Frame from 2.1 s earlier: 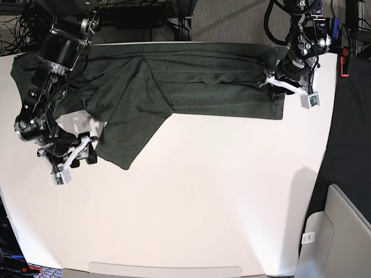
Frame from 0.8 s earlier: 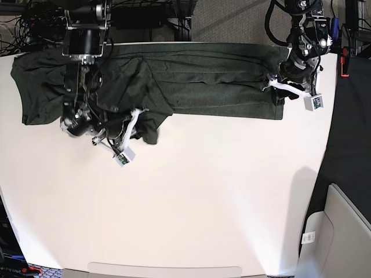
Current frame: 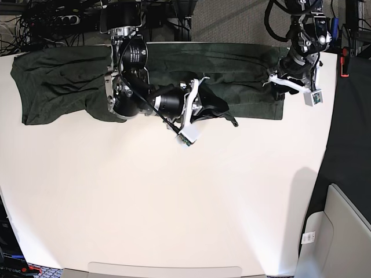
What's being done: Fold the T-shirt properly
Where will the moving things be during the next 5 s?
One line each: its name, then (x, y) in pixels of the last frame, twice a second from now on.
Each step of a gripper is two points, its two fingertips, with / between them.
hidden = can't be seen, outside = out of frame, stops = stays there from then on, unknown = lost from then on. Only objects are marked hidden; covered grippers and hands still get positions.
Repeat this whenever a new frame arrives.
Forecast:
dark green T-shirt: (143, 82) (143, 82) (143, 82) (143, 82) (143, 82) (143, 82) (143, 82) (143, 82) (143, 82) (145, 83) (151, 86)
robot's left gripper: (288, 93)/(275, 98) (288, 92)/(275, 96) (288, 92)/(275, 96) (301, 87)/(289, 92) (302, 84)/(283, 91) (296, 84)/(276, 89) (300, 85)/(283, 91) (301, 82)/(285, 88) (283, 84)/(267, 89) (264, 85)/(247, 88) (255, 92)/(253, 92)
robot's right gripper: (224, 104)/(223, 105) (247, 94)/(247, 95) (253, 86)/(248, 96) (202, 116)/(190, 130) (163, 85)/(152, 99) (136, 80)/(124, 93) (137, 79)/(125, 92) (137, 79)/(125, 91) (137, 79)/(126, 91) (137, 79)/(125, 91) (129, 82)/(117, 94)

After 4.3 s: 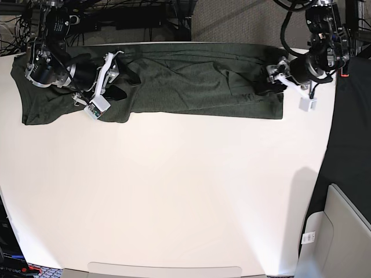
dark green T-shirt: (143, 82) (149, 85) (155, 87) (145, 87) (124, 86) (119, 86) (119, 86) (119, 86) (119, 86) (130, 89) (142, 92)
robot's left gripper: (275, 84)/(258, 88) (252, 82)/(245, 83) (266, 106)/(264, 107) (242, 103)/(239, 103) (171, 100)/(169, 100) (147, 104)/(145, 104) (150, 108)/(140, 106) (211, 105)/(199, 105) (198, 93)/(187, 93) (179, 82)/(176, 82) (217, 104)/(215, 104)
robot's right gripper: (137, 78)/(125, 90) (137, 79)/(125, 91) (121, 82)/(108, 93) (109, 87)/(96, 98) (89, 87)/(75, 96) (87, 88)/(73, 96) (87, 88)/(73, 97) (87, 90)/(73, 98) (87, 90)/(73, 98) (87, 90)/(73, 98) (51, 86)/(37, 93)

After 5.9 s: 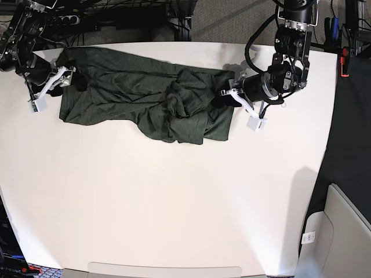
dark green T-shirt: (147, 94) (157, 97) (157, 97) (153, 97) (161, 99) (174, 103) (181, 104) (183, 105) stops
robot's left gripper: (217, 102)/(215, 102) (217, 102)/(215, 102) (216, 99)/(214, 99) (201, 89)/(199, 89) (197, 93)/(194, 93) (198, 92)/(194, 93) (198, 92)/(195, 92) (210, 95)/(204, 96) (233, 103)/(226, 105) (237, 117)/(231, 117) (198, 102)/(192, 100)
robot's right gripper: (85, 83)/(64, 88) (117, 82)/(96, 89) (104, 92)/(102, 93) (83, 99)/(81, 100) (130, 98)/(128, 99) (184, 110)/(183, 110) (204, 114)/(203, 115) (207, 105)/(198, 112) (203, 94)/(196, 102) (183, 98)/(175, 107) (136, 136)/(129, 140)

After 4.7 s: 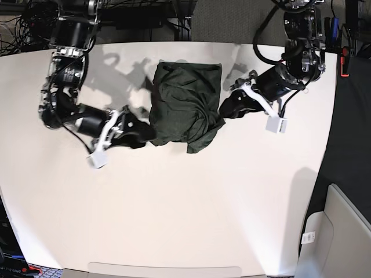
dark green T-shirt: (185, 105) (185, 104) (185, 104) (187, 103) (194, 99) (198, 99) (198, 99) (199, 99) (200, 99) (200, 103) (200, 109)
robot's left gripper: (230, 113)/(224, 113) (179, 98)/(177, 97) (168, 110)/(167, 110) (173, 101)/(172, 101) (211, 81)/(210, 81) (226, 91)/(226, 91) (190, 84)/(189, 84) (223, 79)/(222, 79) (228, 69)/(227, 69) (231, 67)/(230, 67) (242, 108)/(242, 108)
robot's right gripper: (158, 128)/(149, 135) (139, 133)/(137, 134) (144, 130)/(142, 132) (149, 130)/(147, 132) (151, 127)/(148, 129) (167, 131)/(165, 133) (184, 136)/(182, 137) (187, 129)/(185, 131) (174, 139)/(172, 141) (174, 139)/(172, 141) (159, 106)/(157, 108)

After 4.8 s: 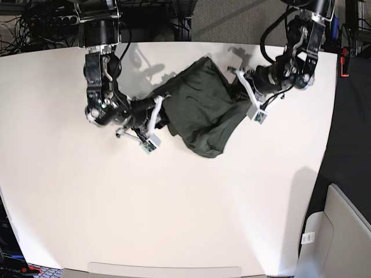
dark green T-shirt: (200, 107) (199, 111) (198, 114) (198, 115) (192, 122) (166, 127) (132, 128) (121, 129) stops
robot's left gripper: (236, 91)/(235, 90) (242, 122)/(241, 122) (255, 109)/(254, 109) (256, 94)/(255, 93) (290, 99)/(289, 98) (289, 99)/(288, 99) (285, 98)/(285, 98) (282, 99)/(282, 99) (205, 86)/(204, 85) (173, 92)/(167, 88) (128, 92)/(122, 89)
robot's right gripper: (166, 116)/(164, 118) (147, 110)/(144, 112) (173, 105)/(171, 107) (219, 91)/(217, 93) (207, 104)/(205, 106) (164, 131)/(162, 132) (136, 122)/(133, 124) (88, 106)/(86, 107) (55, 106)/(53, 107) (60, 111)/(57, 113) (64, 97)/(62, 98)

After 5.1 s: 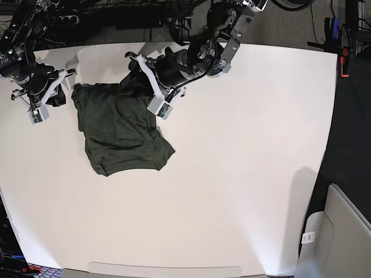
dark green T-shirt: (121, 129) (121, 129) (121, 129) (121, 128) (122, 127) (123, 127) (123, 127) (123, 127) (125, 126) (127, 123) (130, 121)
robot's left gripper: (128, 93)/(122, 90) (156, 117)/(145, 113) (148, 116)/(135, 112) (140, 111)/(134, 109) (149, 107)/(149, 107) (150, 107)/(149, 107) (150, 107)/(149, 107) (150, 107)/(149, 107) (150, 104)/(149, 104) (155, 102)/(155, 102) (163, 94)/(162, 94)
robot's right gripper: (64, 97)/(61, 98) (58, 114)/(43, 117) (73, 115)/(58, 118) (81, 117)/(67, 120) (81, 115)/(67, 118) (93, 103)/(80, 105) (95, 115)/(82, 117) (98, 109)/(86, 111) (94, 111)/(92, 111) (77, 100)/(76, 100) (72, 89)/(71, 89)

